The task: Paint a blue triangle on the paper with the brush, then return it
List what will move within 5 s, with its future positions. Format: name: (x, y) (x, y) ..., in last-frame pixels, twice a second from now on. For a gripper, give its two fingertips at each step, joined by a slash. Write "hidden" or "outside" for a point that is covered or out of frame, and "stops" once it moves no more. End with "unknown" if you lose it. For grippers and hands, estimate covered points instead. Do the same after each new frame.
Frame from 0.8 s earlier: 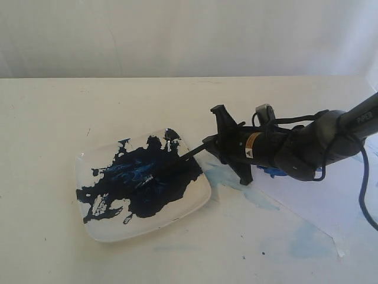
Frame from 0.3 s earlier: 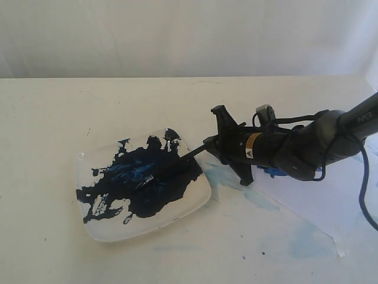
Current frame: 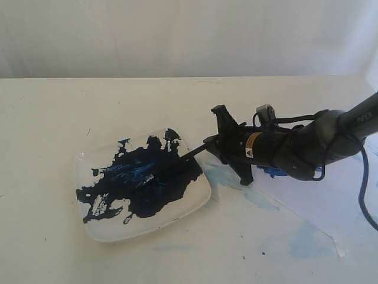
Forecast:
robot's right gripper: (206, 140)/(208, 145) (206, 135)/(208, 140) (204, 137)/(206, 142) (202, 133)/(207, 144) (193, 129)/(206, 153) (200, 115)/(210, 119) (354, 50)/(354, 50) outside stops

